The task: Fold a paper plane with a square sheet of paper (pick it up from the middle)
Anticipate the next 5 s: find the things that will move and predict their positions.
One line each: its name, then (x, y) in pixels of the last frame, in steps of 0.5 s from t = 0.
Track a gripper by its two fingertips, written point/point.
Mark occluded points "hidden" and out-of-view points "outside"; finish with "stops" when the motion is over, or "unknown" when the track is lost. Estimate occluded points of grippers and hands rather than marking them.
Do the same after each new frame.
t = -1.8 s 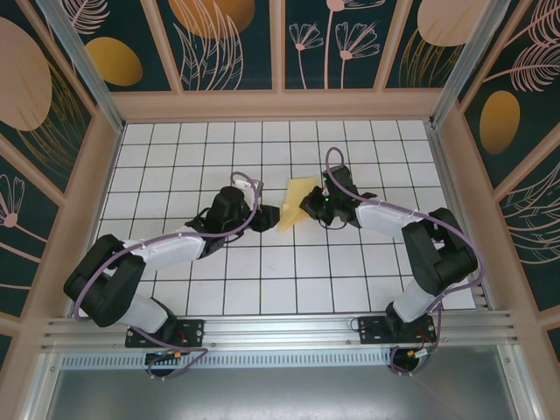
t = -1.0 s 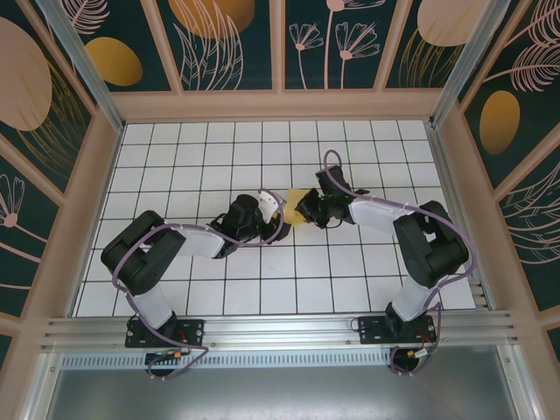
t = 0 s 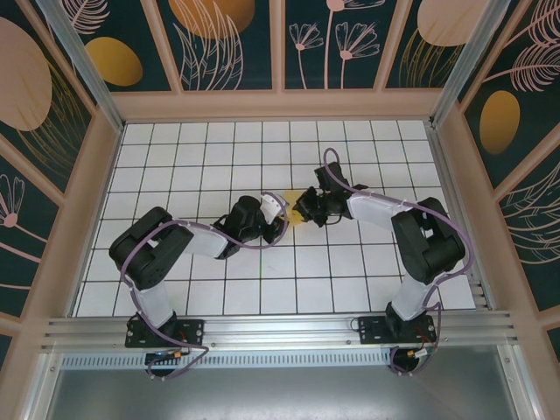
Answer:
yellow folded paper: (296, 208) (295, 213) (292, 214) (292, 215) (293, 214) (294, 214) (291, 216) stops
robot's left gripper: (284, 216)/(288, 220) (284, 223)/(286, 224) (282, 227)/(284, 228) (281, 229)/(284, 230) (282, 227)/(286, 229) (283, 226)/(286, 227) (284, 228)/(285, 228) stops
robot's right gripper: (295, 213)/(295, 213) (301, 199)/(311, 211) (297, 210)/(304, 216) (295, 219)/(298, 221) (293, 224)/(296, 226) (290, 223)/(295, 227) (292, 220)/(297, 223) (290, 216)/(295, 219) (288, 217)/(295, 222) stops

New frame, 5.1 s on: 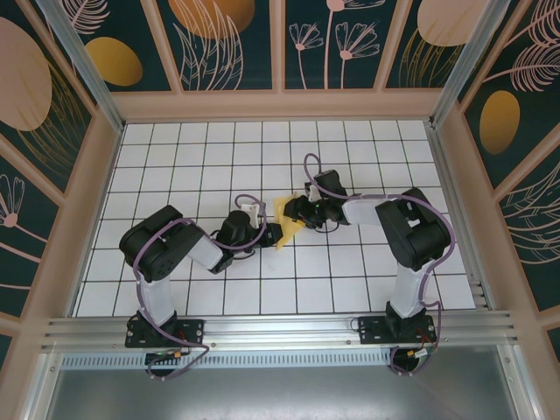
yellow folded paper: (289, 218) (291, 218) (303, 212) (305, 220) stops
robot's left gripper: (281, 230)/(284, 229) (282, 229)/(283, 229) (290, 214)/(291, 215) (292, 227)/(292, 228) (294, 226)/(295, 226) (295, 226)/(295, 226) (294, 226)/(297, 227) (286, 219)/(294, 221) (283, 218)/(287, 217) (290, 217)/(291, 217) (296, 219)/(296, 219)
robot's right gripper: (285, 214)/(294, 220) (289, 214)/(299, 220) (308, 203)/(318, 209) (307, 215)/(316, 221) (303, 220)/(312, 226) stops

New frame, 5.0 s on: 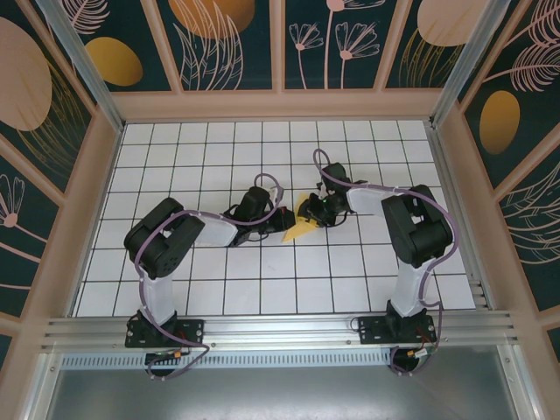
robot's right gripper: (301, 220)/(308, 224) (300, 219)/(308, 224) (301, 219)/(308, 223) (303, 220)/(308, 224) (303, 221)/(308, 224) (302, 220)/(308, 224) (303, 220)/(308, 224) (302, 220)/(308, 224) (302, 220)/(308, 224) (301, 216)/(307, 220) (305, 199)/(307, 200)

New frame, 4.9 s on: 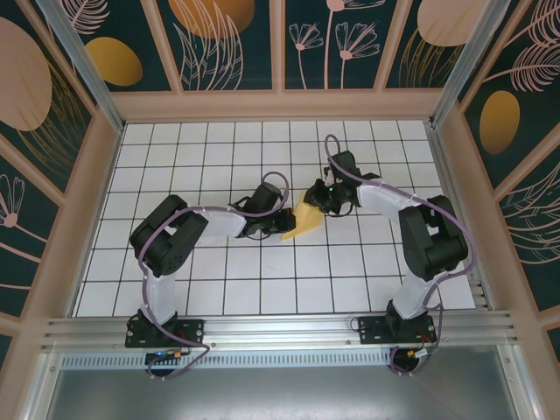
robot's left gripper: (293, 224)/(294, 224) (294, 224)/(295, 224) (294, 224)/(294, 224) (294, 224)/(294, 224) (293, 225)/(293, 225) (293, 223)/(294, 223) (298, 212)/(299, 211) (296, 217)/(297, 217) stops

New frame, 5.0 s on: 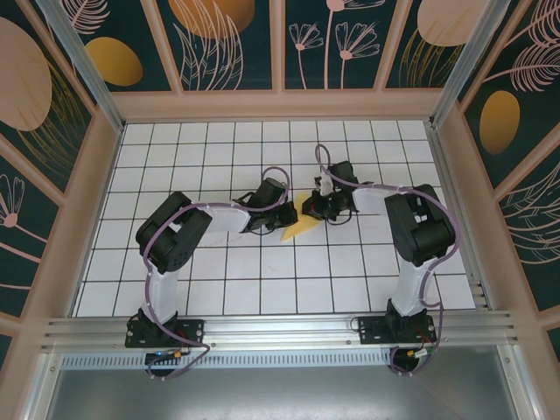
robot's left gripper: (294, 218)/(294, 218) (293, 218)/(294, 218) (293, 218)/(294, 218) (293, 218)/(294, 218) (293, 218)/(294, 218) (293, 218)/(294, 218) (293, 218)/(294, 218) (291, 218)/(292, 218) (285, 207)/(287, 207) (299, 225)/(302, 224) (295, 227)/(297, 226)
robot's right gripper: (302, 213)/(302, 213) (302, 215)/(303, 215) (316, 195)/(316, 195) (303, 202)/(303, 202) (312, 199)/(312, 199) (325, 185)/(325, 185) (306, 200)/(306, 201) (304, 208)/(304, 208) stops

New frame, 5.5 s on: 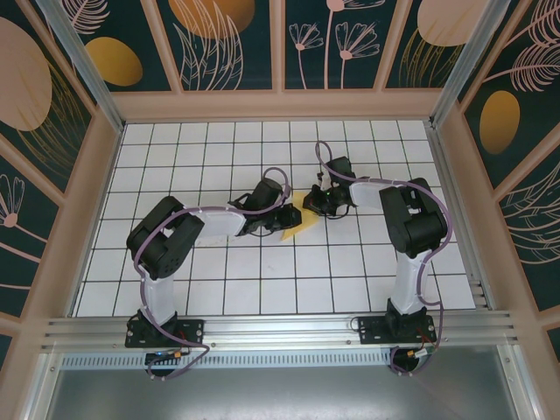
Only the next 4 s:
robot's left gripper: (297, 220)/(301, 220) (297, 219)/(300, 219) (294, 223)/(297, 222) (293, 223)/(294, 223) (293, 223)/(294, 223) (294, 220)/(296, 219) (295, 221)/(297, 221) (293, 230)/(294, 230) (290, 233)/(290, 233)
robot's right gripper: (304, 208)/(304, 208) (304, 208)/(304, 208) (304, 208)/(304, 208) (304, 207)/(304, 207) (298, 217)/(298, 217) stops

